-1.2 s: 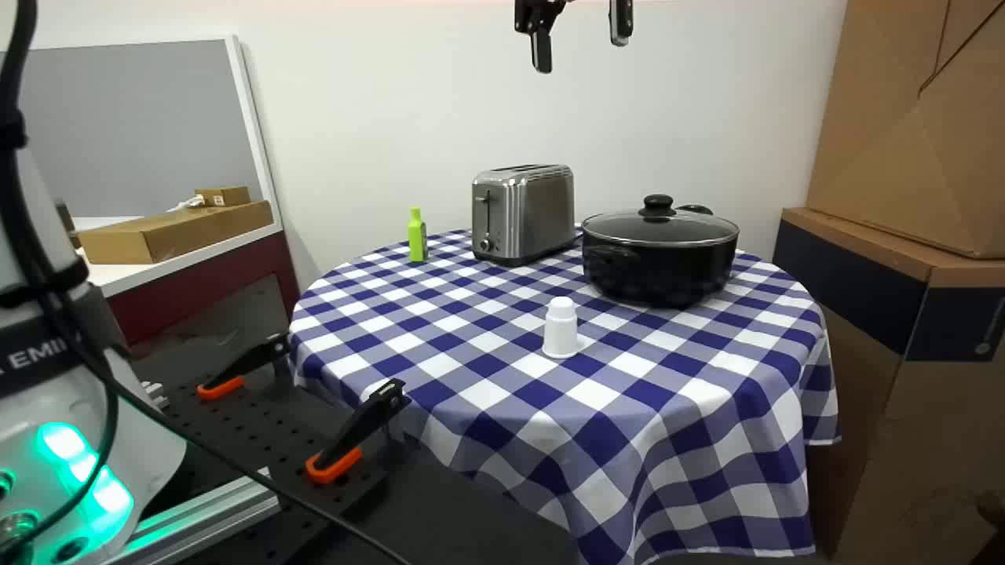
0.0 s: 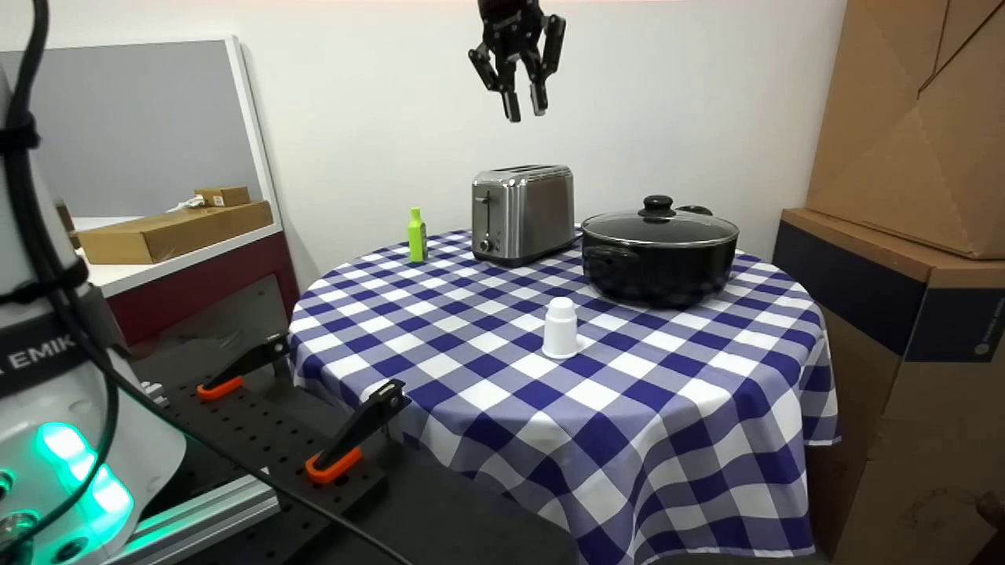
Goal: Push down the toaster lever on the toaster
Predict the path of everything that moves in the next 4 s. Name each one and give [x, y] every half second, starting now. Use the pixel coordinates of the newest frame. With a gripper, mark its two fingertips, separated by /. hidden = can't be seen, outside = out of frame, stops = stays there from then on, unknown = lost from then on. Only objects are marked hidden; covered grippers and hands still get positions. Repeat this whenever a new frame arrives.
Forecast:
toaster lever: [482, 198] [482, 198] [482, 198] [482, 198] [482, 202] [483, 216] [485, 234] stops
gripper: [545, 114]/[520, 122] [506, 140]/[505, 140] [501, 160]/[501, 160] [485, 174]/[484, 174] [484, 188]/[483, 188] [482, 211]/[482, 211] [487, 230]/[486, 231] [485, 237]/[477, 237] [532, 202]/[496, 198]

